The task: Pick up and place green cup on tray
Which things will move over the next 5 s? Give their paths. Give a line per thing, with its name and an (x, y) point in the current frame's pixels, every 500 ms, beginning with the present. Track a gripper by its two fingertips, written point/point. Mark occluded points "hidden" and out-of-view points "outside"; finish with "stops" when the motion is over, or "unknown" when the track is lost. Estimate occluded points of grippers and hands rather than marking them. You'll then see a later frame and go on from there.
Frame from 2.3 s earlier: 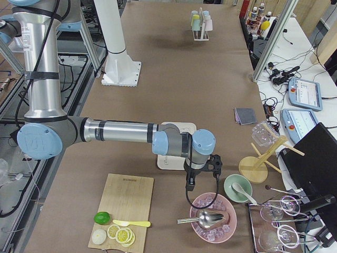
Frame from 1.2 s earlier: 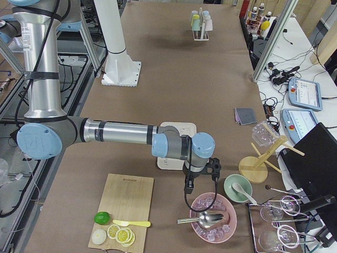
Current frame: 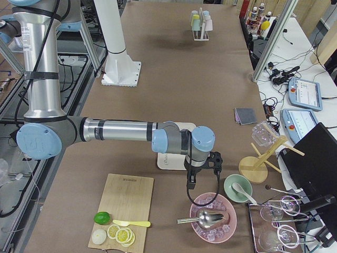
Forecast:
robot's left gripper: outside outside outside outside outside outside/(185, 3) (190, 1)/(184, 8) (191, 3)/(184, 10) (194, 3)/(185, 10) (196, 7)/(187, 11) (199, 16)/(190, 16)
robot's right gripper: (190, 167)/(189, 186) (190, 169)/(189, 187) (190, 166)/(190, 184) (190, 162)/(188, 179) (189, 160)/(187, 177) (188, 160)/(185, 176) (186, 161)/(184, 177) (186, 162)/(184, 177) (185, 163)/(184, 175) (184, 168)/(183, 171) (184, 165)/(184, 166)

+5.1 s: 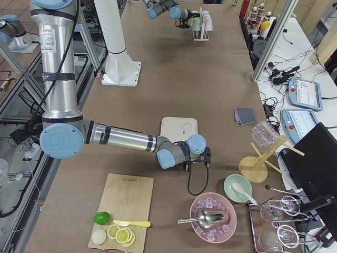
cream rectangular tray: (179, 140) (190, 118) (192, 99) (190, 83) (189, 76) (186, 74) stops
pale green cup: (196, 25) (196, 25) (196, 25) (196, 25) (196, 25) (196, 24) (197, 23) (197, 20) (197, 18) (196, 12) (196, 8)
robot's left gripper: (199, 17)/(190, 17) (198, 21)/(189, 20) (199, 25)/(190, 23) (200, 27)/(192, 25) (200, 28)/(192, 26) (201, 30)/(193, 28) (201, 29)/(195, 28) (201, 28)/(196, 26) (200, 23)/(194, 22) (198, 16)/(192, 15) (199, 13)/(194, 13)
robot's right gripper: (184, 163)/(184, 163) (199, 135)/(199, 136) (201, 109)/(201, 110) (195, 95)/(195, 96) (192, 89)/(192, 90) (190, 86)/(190, 86) (190, 87)/(190, 88) (206, 95)/(205, 105) (206, 117)/(206, 130) (190, 146)/(190, 163) (182, 167)/(182, 186)

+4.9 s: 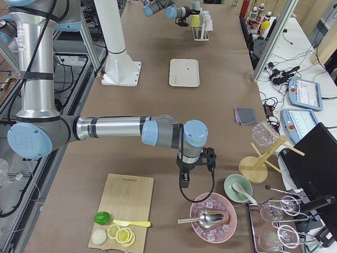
pale green cup: (196, 7) (199, 10) (200, 18) (200, 28) (199, 36) (196, 41) (194, 46) (191, 55) (188, 59) (186, 61) (186, 63)
robot's left gripper: (199, 13)/(193, 13) (203, 16)/(197, 17) (205, 21)/(200, 24) (205, 29)/(200, 33) (203, 35)/(197, 41) (199, 41)/(192, 47) (198, 48)/(191, 52) (196, 56)/(189, 58) (191, 60)/(184, 62) (191, 63)/(184, 65) (191, 65)/(184, 67)
robot's right gripper: (182, 165)/(183, 184) (180, 172)/(180, 191) (179, 174)/(179, 193) (181, 172)/(181, 191) (181, 171)/(180, 191) (181, 170)/(181, 189) stops

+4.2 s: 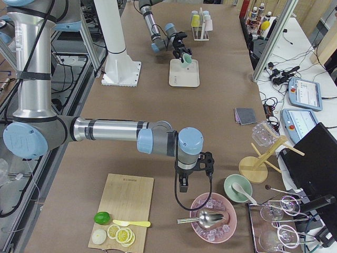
robot's left gripper: (190, 62)/(183, 64) (191, 64)/(184, 66) (191, 66)/(184, 69) (191, 67)/(183, 69) (191, 65)/(181, 68) (191, 62)/(181, 65) (199, 57)/(189, 62) (210, 47)/(202, 55) (216, 32)/(210, 42) (216, 24)/(211, 33) (212, 9)/(208, 16)

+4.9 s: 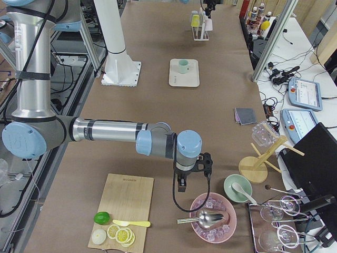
robot's left gripper: (213, 11)/(209, 19) outside/(201, 0) outside outside/(183, 0) outside/(183, 0) outside/(183, 0) outside/(183, 0) outside outside outside/(182, 0) outside/(179, 2)
robot's right gripper: (181, 168)/(181, 187) (179, 170)/(179, 190) (178, 171)/(178, 190) (179, 171)/(179, 191) (179, 173)/(179, 192) (180, 174)/(180, 194) (182, 174)/(182, 194) (188, 174)/(188, 193) (189, 173)/(188, 193) (191, 170)/(187, 190) (190, 171)/(186, 190)

